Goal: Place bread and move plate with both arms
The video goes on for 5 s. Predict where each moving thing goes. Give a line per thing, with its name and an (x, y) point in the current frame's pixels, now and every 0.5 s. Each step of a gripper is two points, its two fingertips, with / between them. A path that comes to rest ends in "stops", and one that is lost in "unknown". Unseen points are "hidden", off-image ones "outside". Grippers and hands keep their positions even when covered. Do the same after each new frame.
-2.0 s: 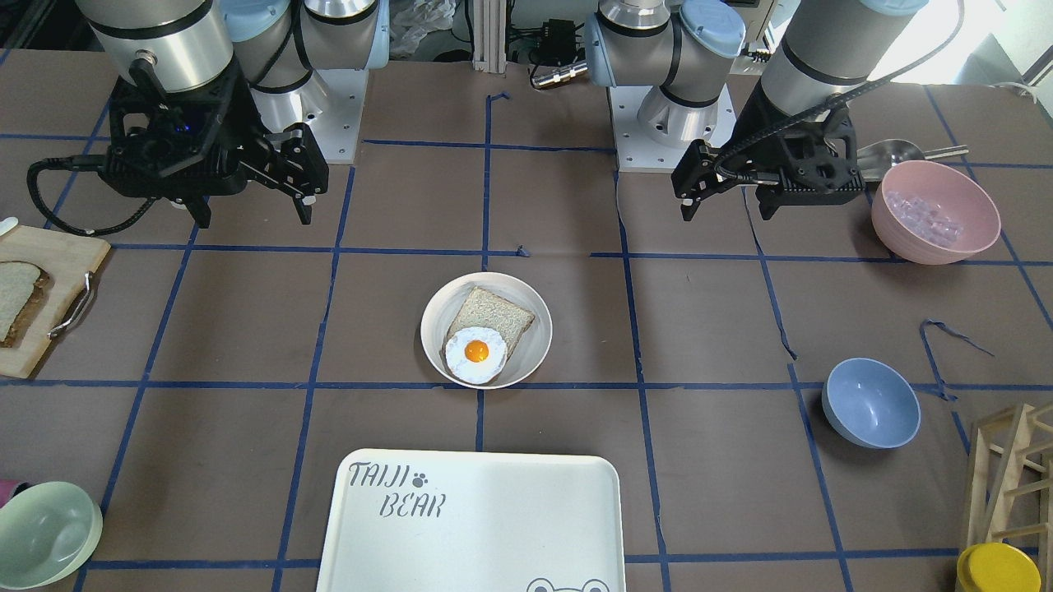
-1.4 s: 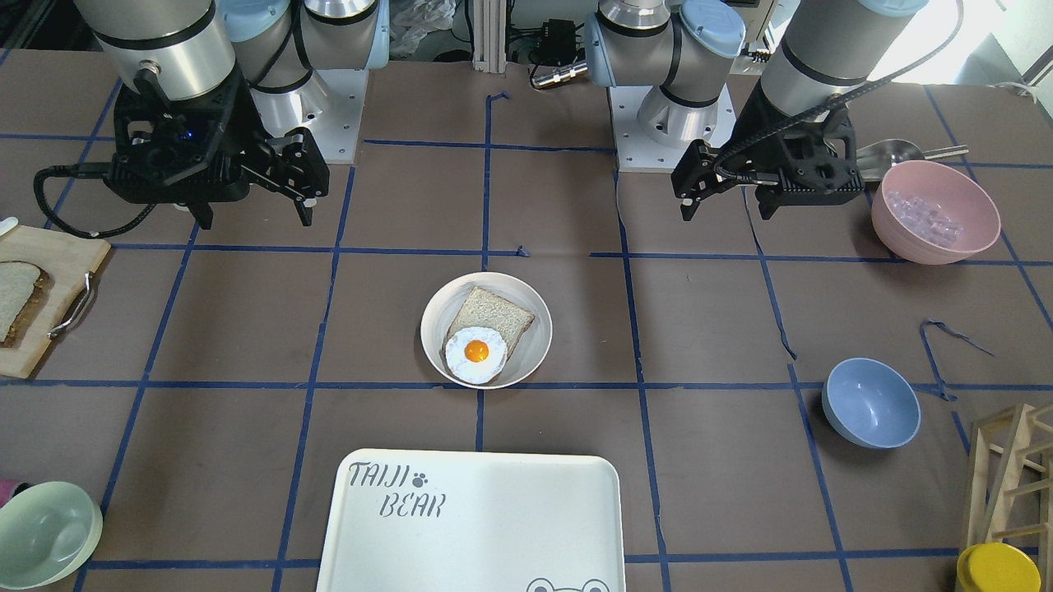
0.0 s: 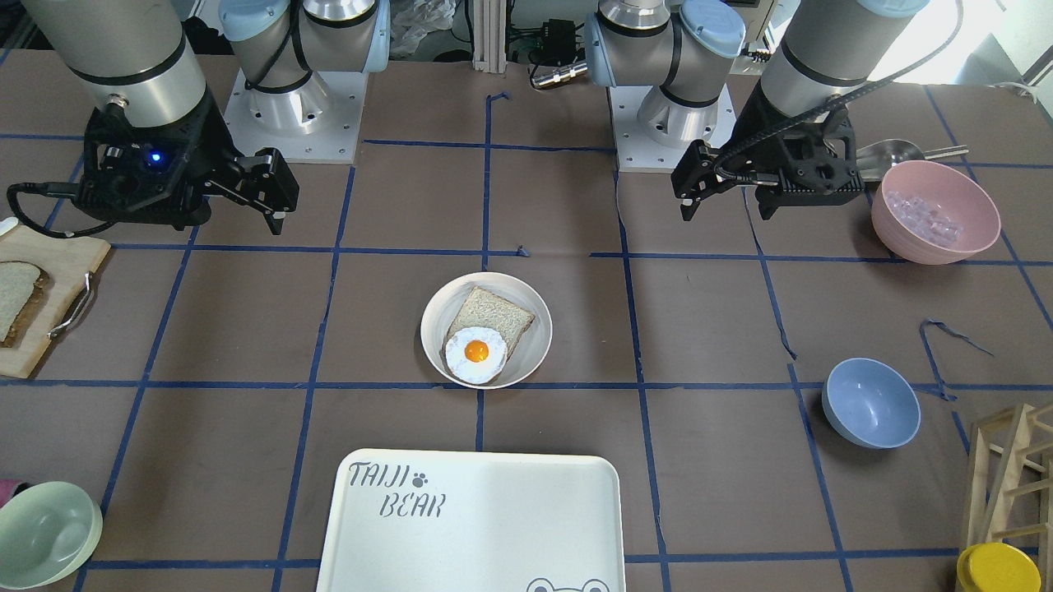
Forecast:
robot's right gripper: (276, 227)/(188, 223) (270, 229)/(183, 225) (216, 259)/(131, 254) (74, 297)/outside (48, 314)/outside (40, 309)/(6, 299) (35, 302)/(4, 293) (38, 303)/(14, 297) (29, 299)/(27, 298) (8, 294)/(7, 293) (55, 285)/(54, 285)

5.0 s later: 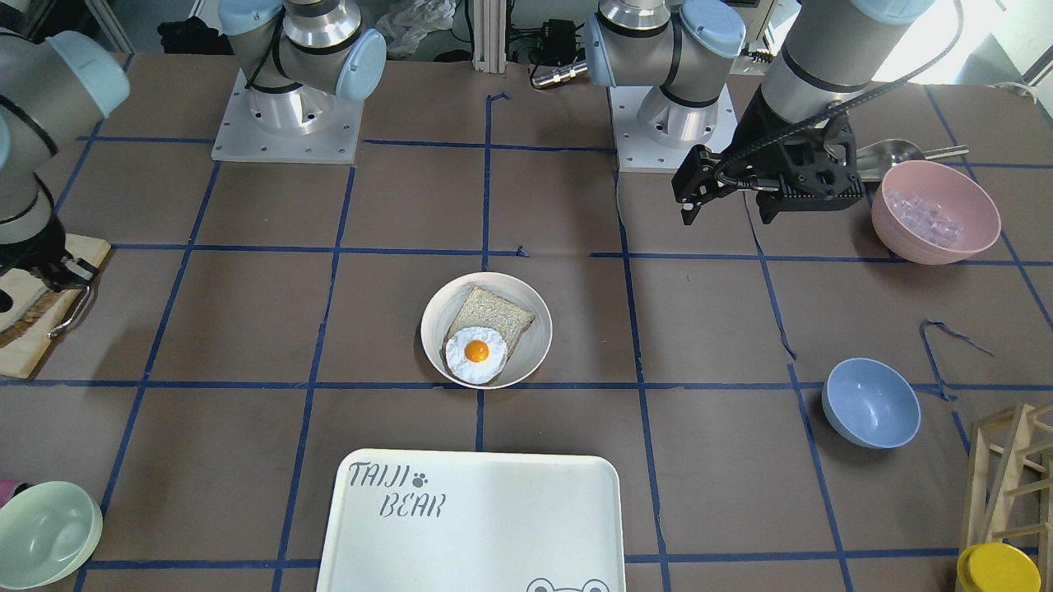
bread slice with dark crust: (21, 304) (192, 300) (400, 281) (425, 307) (449, 332) (456, 333) (465, 333) stops
robot's left gripper: (759, 218)/(687, 219) (759, 218)/(687, 220) (759, 218)/(688, 219) (759, 218)/(688, 220) (758, 218)/(687, 220) (758, 218)/(687, 220) (759, 218)/(687, 220) (758, 218)/(687, 220) (756, 224)/(686, 226) (745, 254)/(677, 257) (683, 314)/(622, 321)
robot's right gripper: (55, 285)/(54, 285) (244, 269)/(243, 269) (433, 253)/(432, 252) (478, 284)/(477, 283) (486, 301)/(484, 300) (495, 307)/(481, 298) (502, 317)/(444, 288) (385, 304)/(307, 290) (313, 250)/(221, 255) (301, 264)/(205, 273) (310, 245)/(213, 256)

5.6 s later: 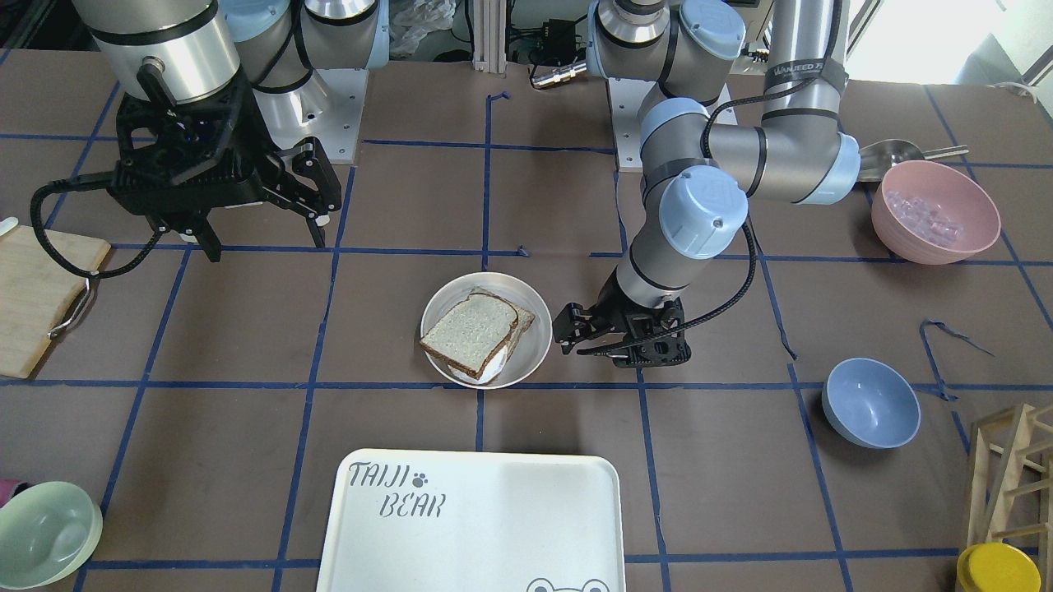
bread slice with dark crust: (471, 332) (471, 332) (471, 332) (467, 336) (462, 342) (458, 355) (457, 396) (459, 459) (462, 521) (463, 540) (464, 541)
white round plate: (485, 329) (485, 329) (485, 329) (483, 333) (480, 339) (477, 349) (477, 387) (479, 447) (481, 506) (481, 524) (480, 526)
pale square bread slice: (489, 324) (489, 324) (489, 324) (486, 327) (482, 332) (479, 343) (478, 380) (481, 439) (483, 498) (483, 516) (482, 518)
fried egg: (476, 354) (476, 354) (476, 354) (474, 358) (472, 363) (469, 376) (470, 417) (474, 479) (478, 541) (479, 560) (479, 562)
robot's left gripper: (623, 345)/(566, 348) (594, 344)/(539, 344) (566, 340)/(531, 338) (558, 336)/(535, 334) (543, 337)/(540, 337) (544, 344)/(541, 344) (553, 376)/(550, 375) (563, 450)/(560, 450) (559, 508)/(556, 508) (556, 518)/(552, 518) (583, 506)/(542, 510)
robot's right gripper: (318, 241)/(223, 254) (316, 242)/(221, 252) (296, 245)/(202, 251) (295, 242)/(204, 244) (293, 242)/(201, 243) (291, 242)/(200, 243) (291, 242)/(199, 243) (291, 243)/(199, 244) (289, 243)/(198, 244) (286, 244)/(194, 244) (277, 246)/(186, 245)

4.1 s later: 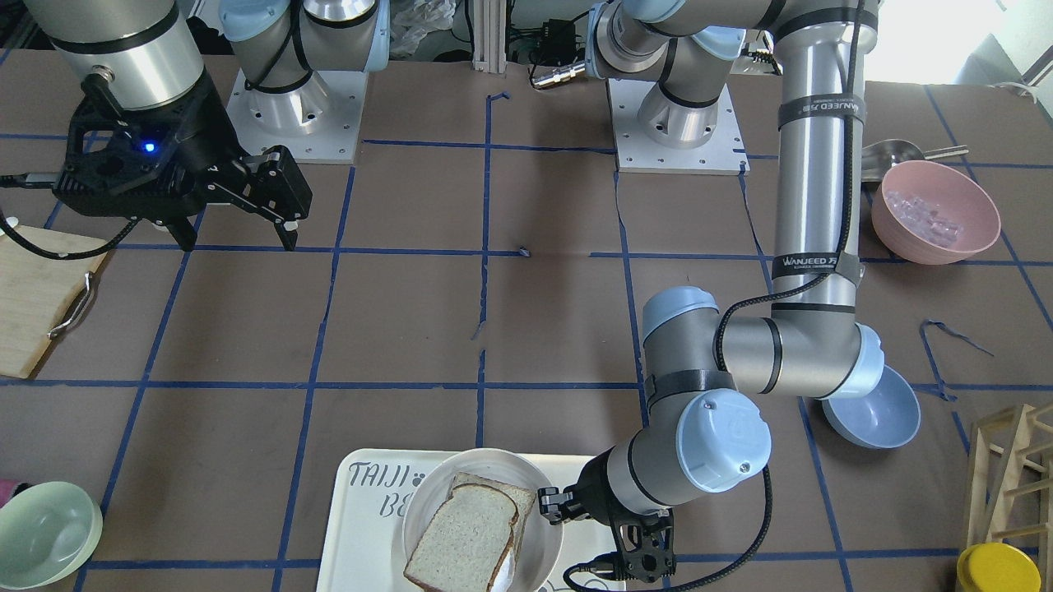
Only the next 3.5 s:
robot's left gripper: (557, 515)/(554, 515) (556, 518)/(552, 518) (601, 494)/(547, 500) (685, 420)/(620, 431) (742, 305)/(670, 316) (752, 244)/(679, 250) (746, 220)/(672, 221) (747, 215)/(674, 216)

